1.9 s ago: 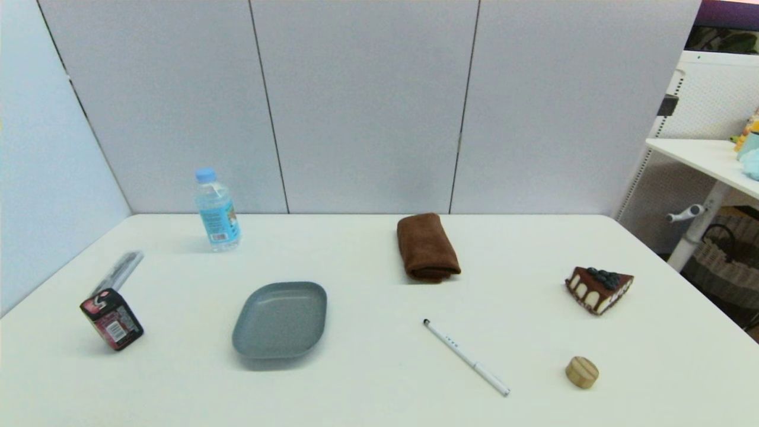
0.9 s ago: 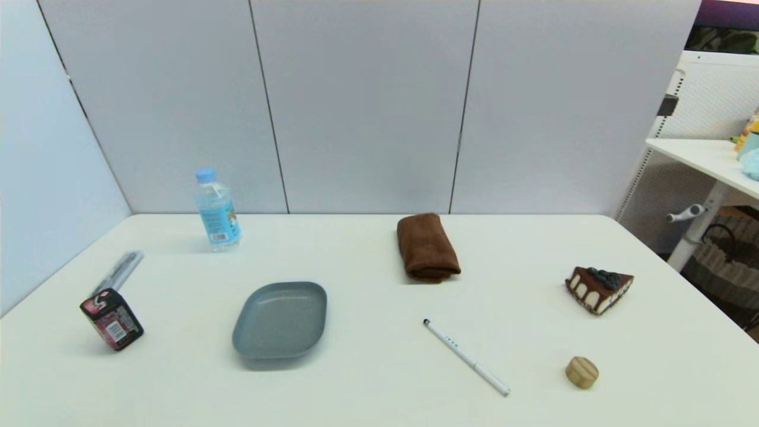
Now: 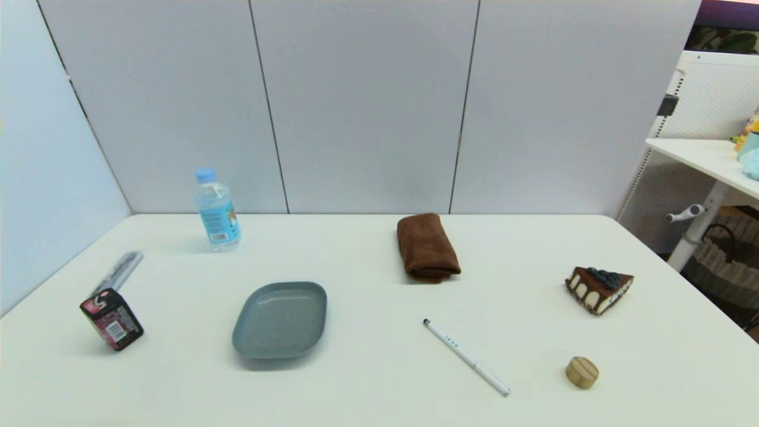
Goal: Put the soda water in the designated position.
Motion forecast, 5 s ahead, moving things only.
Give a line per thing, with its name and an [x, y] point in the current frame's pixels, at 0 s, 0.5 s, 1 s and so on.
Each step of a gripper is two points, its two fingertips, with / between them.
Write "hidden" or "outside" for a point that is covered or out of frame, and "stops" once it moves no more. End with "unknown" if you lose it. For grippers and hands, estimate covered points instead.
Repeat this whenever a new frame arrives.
robot's left gripper: outside outside outside/[54, 409] outside/[38, 192] [76, 98]/[154, 107] [158, 148]/[216, 150] [168, 189]/[221, 182] [183, 196]/[232, 189] [190, 199]/[237, 192] [192, 196]/[237, 190] [196, 195]/[240, 189]

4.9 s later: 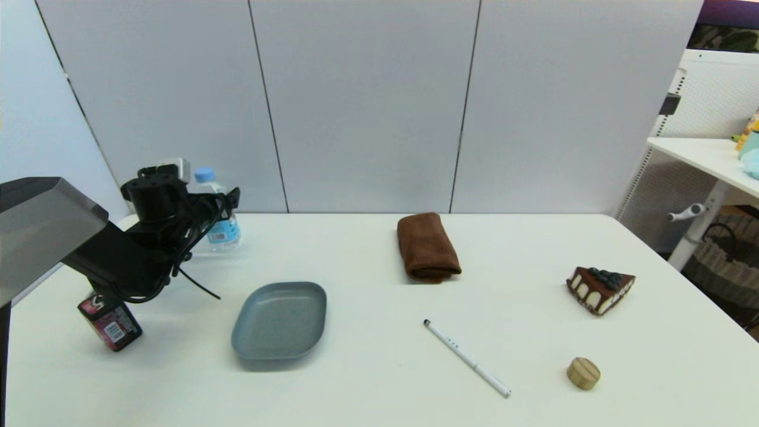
clear water bottle with blue cap and label: [217, 212] [215, 208] [213, 204] [212, 190] [213, 155] [227, 140] [244, 166] [262, 190] [279, 209] [287, 220] [288, 226]
robot's left gripper: [195, 196]/[240, 189] [200, 192]/[242, 186] [211, 192]/[232, 189] [207, 175]/[228, 173] [209, 137]/[233, 137] [225, 125]/[253, 126] [240, 149]/[267, 152] [267, 175]/[292, 179] [286, 193]/[310, 198] [289, 204]/[312, 209] [291, 208]/[314, 213]

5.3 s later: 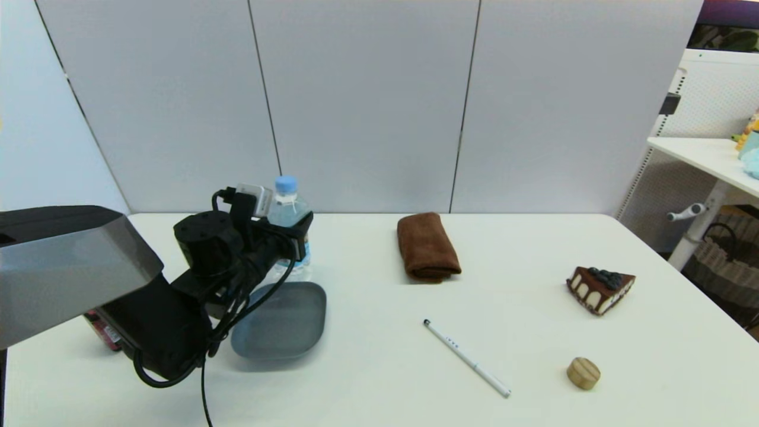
robot's left gripper: [292, 209]/[314, 214] [290, 211]/[317, 216] [284, 206]/[323, 214] [264, 172]/[314, 180] [190, 109]/[257, 115] [26, 130]/[117, 135] outside/[83, 292] outside/[89, 414] outside outside outside

